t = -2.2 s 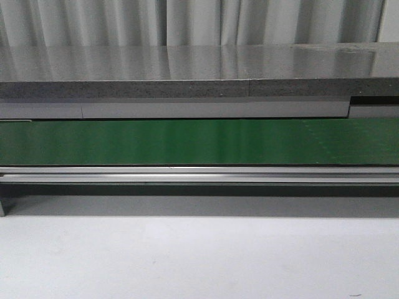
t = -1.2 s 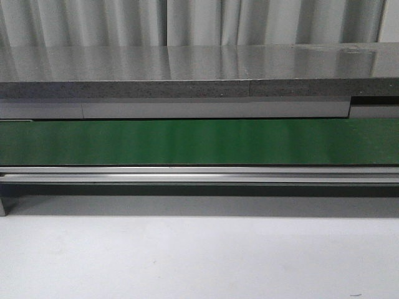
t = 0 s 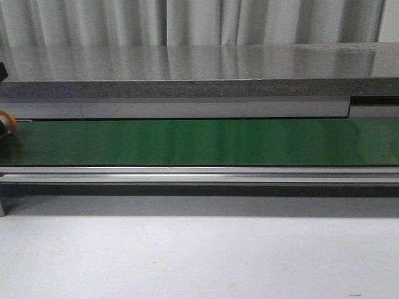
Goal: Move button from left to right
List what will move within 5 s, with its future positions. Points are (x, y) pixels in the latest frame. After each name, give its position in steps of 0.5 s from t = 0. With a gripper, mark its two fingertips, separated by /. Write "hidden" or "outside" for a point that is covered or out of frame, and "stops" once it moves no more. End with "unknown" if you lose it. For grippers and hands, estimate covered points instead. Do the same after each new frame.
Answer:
black push button with yellow cap: (1, 126) (11, 131) (34, 133) (60, 133) (89, 133) (117, 133) (145, 133) (173, 133) (201, 132) (229, 132) (257, 132)

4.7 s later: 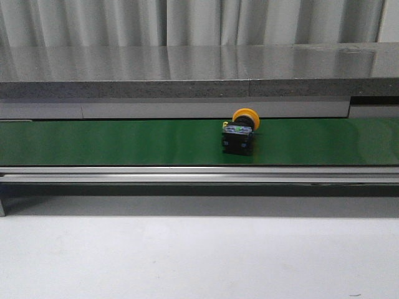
black push button with yellow cap: (241, 132) (269, 132) (298, 132) (327, 131) (350, 126) (364, 117) (378, 107) hidden hidden hidden hidden
robot's right gripper: outside outside outside (364, 107)/outside (339, 108)/(386, 112) (351, 142)/(392, 143) (358, 119)/(389, 119) outside outside outside outside

